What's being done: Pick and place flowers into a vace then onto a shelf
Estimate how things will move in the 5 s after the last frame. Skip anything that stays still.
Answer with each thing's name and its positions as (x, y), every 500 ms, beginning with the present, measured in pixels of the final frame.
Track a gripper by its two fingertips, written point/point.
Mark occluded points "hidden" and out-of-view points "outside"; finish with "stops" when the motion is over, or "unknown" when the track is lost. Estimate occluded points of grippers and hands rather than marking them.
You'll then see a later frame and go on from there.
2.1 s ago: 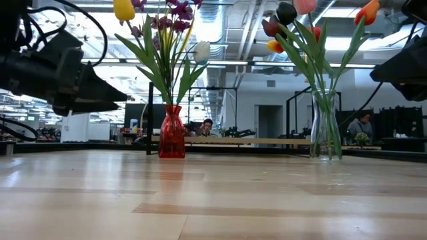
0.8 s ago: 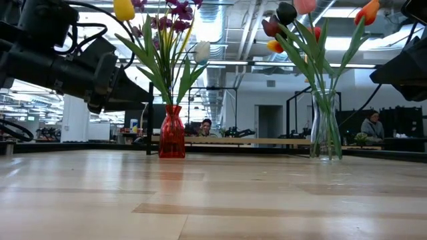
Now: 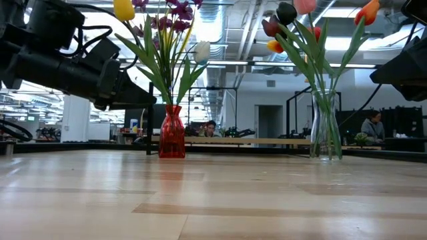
red glass vase: (172, 133) (172, 133) (175, 133) (175, 133) (180, 133) (181, 133) (181, 133) (181, 133) (180, 133) (176, 106) (174, 86)
robot's left gripper: (148, 104)/(156, 100) (155, 104)/(163, 103) (163, 123)/(173, 125) (164, 116)/(176, 118) (170, 109)/(184, 111) (172, 112)/(186, 112) (180, 112)/(194, 113) (181, 113)/(191, 113) (182, 112)/(189, 113) (180, 86)/(187, 84) (167, 68)/(174, 67)

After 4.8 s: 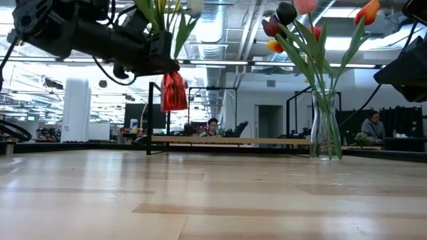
red glass vase: (173, 86) (176, 85) (178, 81) (182, 79) (193, 85) (201, 96) (199, 104) (197, 111) (196, 114) (195, 117) (195, 118)
robot's left gripper: (171, 69)/(178, 68) (174, 70)/(180, 68) (186, 63)/(191, 61) (173, 58)/(180, 56) (187, 63)/(197, 62) (194, 77)/(204, 77) (191, 81)/(201, 80) (191, 98)/(200, 98) (189, 103)/(198, 103) (189, 104)/(200, 104) (187, 103)/(203, 104)
robot's right gripper: (378, 79)/(378, 79) (378, 78)/(378, 78) (377, 78)/(377, 78) (378, 79)/(378, 79) (378, 79)/(378, 79) (391, 77)/(391, 77) (417, 78)/(417, 78) (417, 79)/(417, 79) (414, 80)/(414, 80) stops

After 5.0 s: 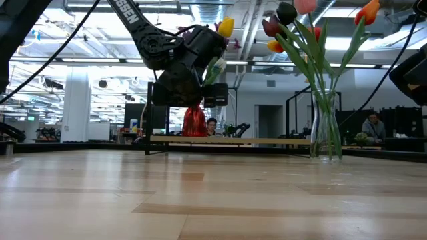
robot's left gripper: (187, 103)/(203, 104) (191, 103)/(209, 104) (190, 100)/(209, 102) (188, 100)/(207, 103) (188, 92)/(207, 95) (189, 86)/(208, 89) (197, 97)/(217, 98) outside outside outside outside
robot's right gripper: (413, 79)/(413, 79) (413, 79)/(413, 79) (413, 79)/(413, 79) (413, 79)/(413, 79) (414, 80)/(414, 80) (417, 80)/(417, 80) outside (377, 62)/(377, 62) (386, 36)/(386, 36) (359, 105)/(359, 105) (354, 126)/(354, 129)

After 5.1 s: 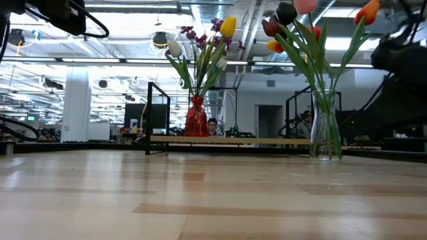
robot's right gripper: (352, 128)/(353, 131) (347, 134)/(356, 137) (359, 115)/(354, 113) outside/(416, 18) outside outside (417, 13)/(381, 34) (370, 53)/(358, 69) (337, 96)/(338, 102) (328, 104)/(334, 111) (328, 111)/(333, 117)

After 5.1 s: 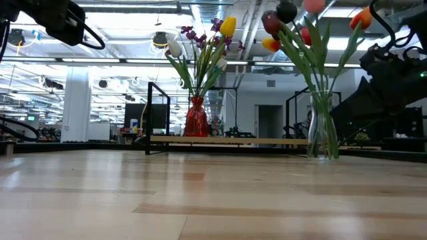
clear glass vase: (322, 127) (322, 127) (322, 127) (322, 127) (322, 127) (322, 127) (322, 127) (322, 125) (320, 123) (314, 113) (302, 88)
robot's right gripper: (329, 114)/(334, 118) (327, 119)/(335, 121) (319, 106)/(327, 108) (314, 104)/(324, 106) (313, 101)/(323, 103) (312, 99)/(322, 101) (313, 98)/(320, 100) (312, 95)/(318, 98) (311, 93)/(317, 96) (308, 85)/(314, 90) (298, 58)/(304, 65)

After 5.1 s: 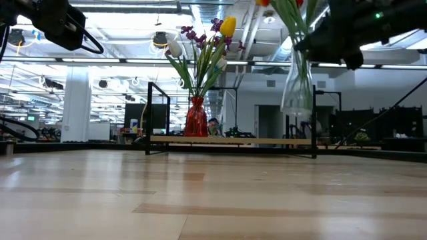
clear glass vase: (299, 82) (286, 71) (274, 83) (261, 96) (255, 103) (257, 103) (254, 101) (252, 103) stops
robot's right gripper: (295, 50)/(301, 58) (284, 40)/(290, 49) (262, 56)/(270, 62) (248, 72)/(258, 77) (247, 78)/(257, 82) (250, 77)/(260, 81) (247, 72)/(258, 77) (246, 76)/(257, 81) (244, 80)/(255, 84) stops

